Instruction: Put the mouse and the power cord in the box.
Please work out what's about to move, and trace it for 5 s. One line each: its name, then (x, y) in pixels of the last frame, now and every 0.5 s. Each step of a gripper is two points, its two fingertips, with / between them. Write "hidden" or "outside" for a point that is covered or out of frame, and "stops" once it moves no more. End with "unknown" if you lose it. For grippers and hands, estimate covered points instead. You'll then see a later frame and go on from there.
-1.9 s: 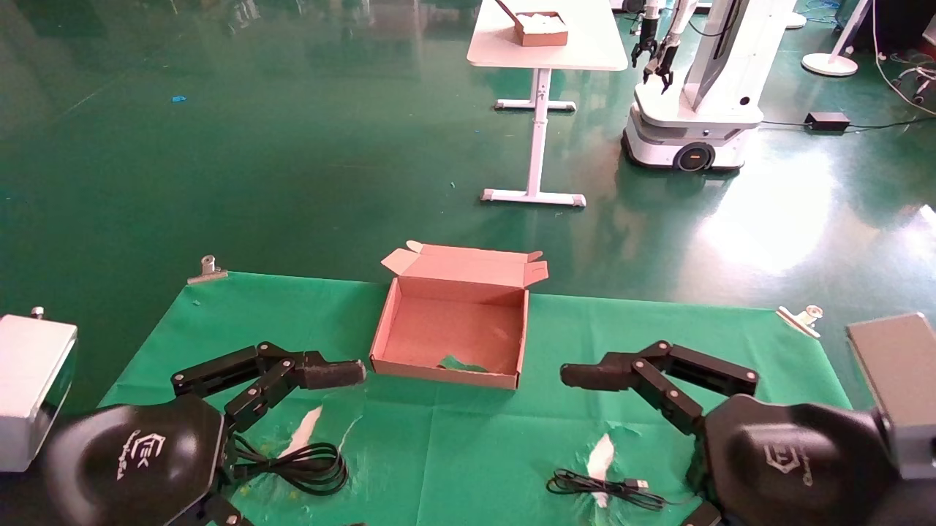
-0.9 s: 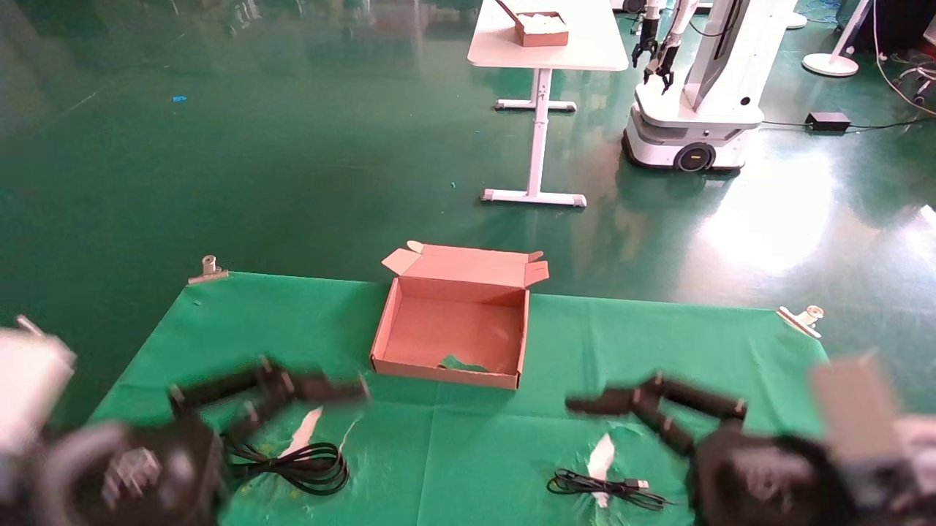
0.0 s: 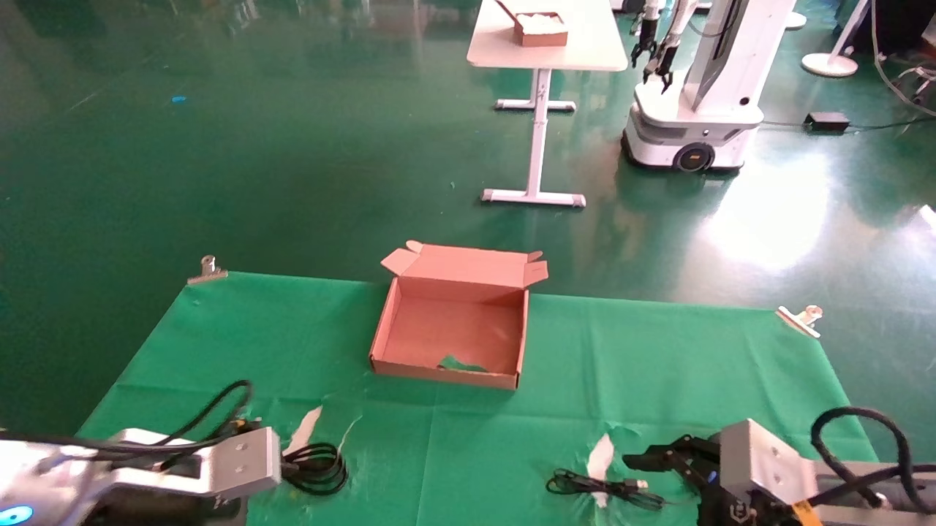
black coiled power cord: (287, 469) (287, 469) (287, 469) (287, 469) (287, 469) (287, 469) (287, 469) (288, 461) (288, 456) (352, 397) (432, 324)
black wired mouse: (670, 481) (670, 481) (670, 481) (670, 481) (670, 481) (670, 481) (670, 481) (670, 480) (670, 477) (684, 441) (701, 397)
robot's left gripper: outside/(298, 475) (273, 491)/(277, 431) (270, 489)/(274, 431) (271, 489)/(275, 431) (271, 489)/(275, 431) (271, 489)/(275, 432) (273, 485)/(277, 437) (276, 474)/(278, 448) (278, 463)/(278, 454) (311, 417)/(311, 408) (410, 334)/(409, 326)
robot's right gripper: outside/(629, 461) outside/(638, 469) outside/(649, 477) (614, 493)/(623, 430) (600, 492)/(606, 432) (603, 494)/(610, 436) (602, 493)/(608, 441) (600, 483)/(603, 452) (600, 462)/(601, 451) (622, 387)/(623, 383) (664, 333)/(666, 329)

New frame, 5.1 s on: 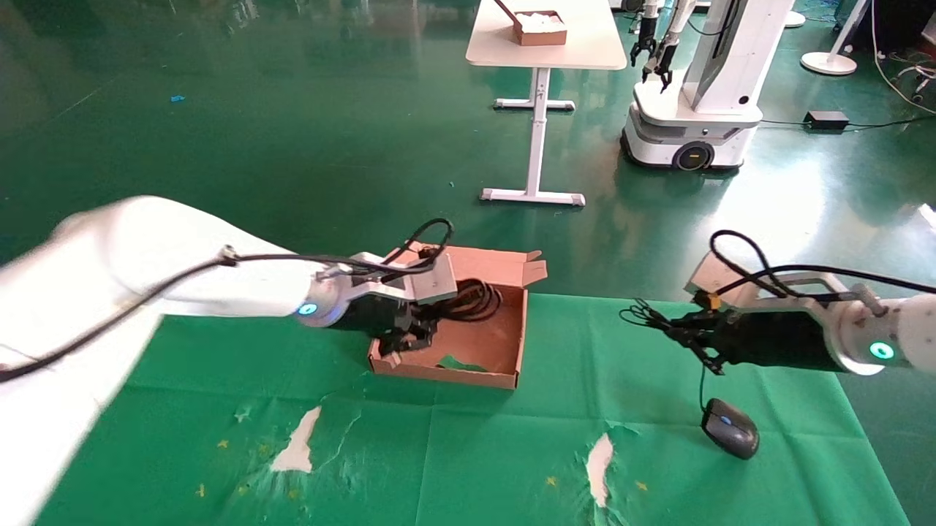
black coiled power cord: (448, 310) (456, 306) (462, 318) (472, 330) (483, 344) stops
black wired mouse: (705, 389) (723, 383) (687, 324) (599, 304) (502, 297) (453, 324) (460, 338) stops
robot's left gripper: (422, 323)/(421, 315) (443, 314)/(443, 307) (438, 315)/(438, 304) (367, 292)/(359, 266) (287, 292)/(266, 252) (282, 297)/(256, 252) (280, 299)/(255, 253) (281, 299)/(255, 253) (281, 299)/(255, 253) (282, 300)/(256, 254) (328, 347)/(302, 304)
robot's right gripper: (672, 329)/(674, 325) (700, 310)/(703, 307) (691, 268)/(694, 264) (628, 236)/(631, 233) (493, 228)/(495, 224) (456, 282)/(457, 277) (477, 284)/(478, 279) (476, 290)/(478, 274) (473, 322)/(484, 285) (473, 356)/(496, 304) (490, 377)/(517, 315)

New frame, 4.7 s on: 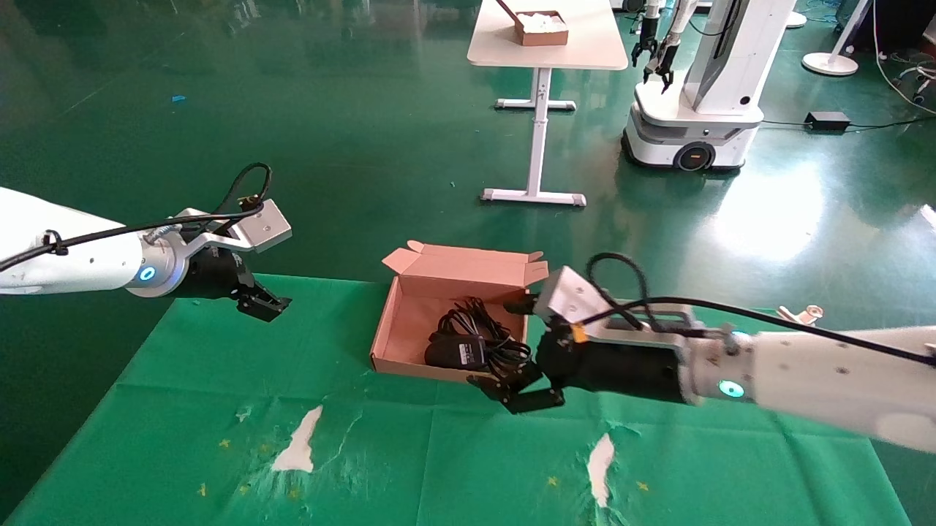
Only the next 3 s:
robot's left gripper: (293, 311)/(267, 266) (354, 370)/(328, 326) (398, 405)/(374, 356) (405, 434)/(386, 364) (360, 510)/(357, 387) outside/(347, 397) (351, 524)/(351, 393)
robot's right gripper: (477, 364)/(504, 309) (502, 391)/(529, 321) (553, 469)/(567, 360) (571, 503)/(578, 377) stops

